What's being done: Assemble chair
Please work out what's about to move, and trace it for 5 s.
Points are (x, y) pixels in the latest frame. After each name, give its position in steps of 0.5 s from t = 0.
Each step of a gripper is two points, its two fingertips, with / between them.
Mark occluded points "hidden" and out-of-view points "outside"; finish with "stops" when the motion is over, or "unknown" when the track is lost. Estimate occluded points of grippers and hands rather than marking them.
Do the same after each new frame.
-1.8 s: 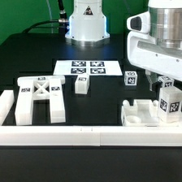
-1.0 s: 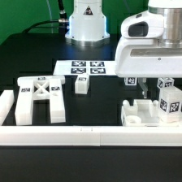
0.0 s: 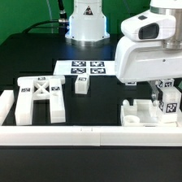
gripper: (161, 99)/(175, 97) (162, 98)/(178, 99) (165, 97)/(179, 101) (161, 95)/outside (154, 97)/outside (152, 100)/outside (152, 101)/(176, 96) (157, 100)/(171, 98) (161, 99)/(177, 100) (164, 98)/(179, 102) (167, 97)/(178, 103)

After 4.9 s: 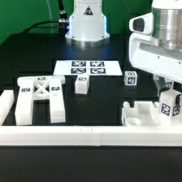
gripper: (166, 98)/(179, 103) (167, 97)/(179, 103) (157, 96)/outside (153, 98)/outside (154, 101)/outside (160, 101)/(179, 98) (162, 99)/(178, 99) (164, 97)/(179, 101) (166, 97)/(177, 102) (161, 95)/outside (154, 97)/outside

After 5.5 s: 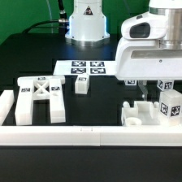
white chair seat: (152, 117) (152, 117) (150, 117) (146, 116) (141, 115) (136, 113) (131, 113) stops
white chair leg: (171, 108) (171, 108) (168, 108) (163, 108) (155, 107) (148, 106) (139, 105) (137, 106) stops
gripper: (152, 100)/outside (152, 102)/outside (161, 101)/(174, 99) (160, 101)/(175, 100) (157, 100)/(173, 102) (146, 98)/(160, 102) (136, 95)/(147, 102) (133, 90)/(159, 103) (125, 75)/(154, 85) (126, 77)/(155, 87) (98, 67)/(127, 72)

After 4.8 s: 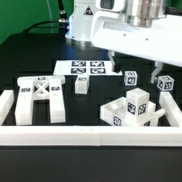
gripper: (117, 71)/(146, 78) (91, 68)/(120, 73) (76, 69)/(103, 73) (66, 70)/(92, 74) (62, 70)/(88, 72) (61, 69)/(87, 71) (63, 71)/(89, 72) (68, 75)/(94, 77) (71, 82)/(96, 84) (70, 84)/(94, 86) (75, 84)/(86, 85)

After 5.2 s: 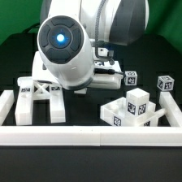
white chair leg: (81, 84) (81, 73) (81, 67) (82, 71) (86, 71) (92, 74) (95, 74) (104, 77) (106, 81) (108, 83) (110, 86)
gripper: (75, 84)/(86, 85) (74, 72)/(86, 73) (75, 65)/(86, 66) (78, 67)/(91, 68) (79, 66)/(92, 66) (85, 66)/(99, 67) (88, 63)/(104, 64) (100, 64)/(116, 64) (98, 66)/(114, 67) (103, 71)/(118, 72) (102, 73)/(116, 74)

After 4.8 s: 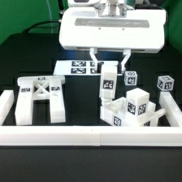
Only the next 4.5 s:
white chair leg: (108, 85) (112, 87) (113, 90) (113, 92) stops
gripper: (102, 71)/(117, 72) (104, 74)/(119, 75) (107, 78)/(121, 79) (107, 79)/(121, 80) (107, 79)/(121, 80) (99, 80)/(128, 82) (98, 80)/(130, 82) (97, 74)/(129, 76) (100, 78)/(132, 79) (96, 79)/(128, 79)

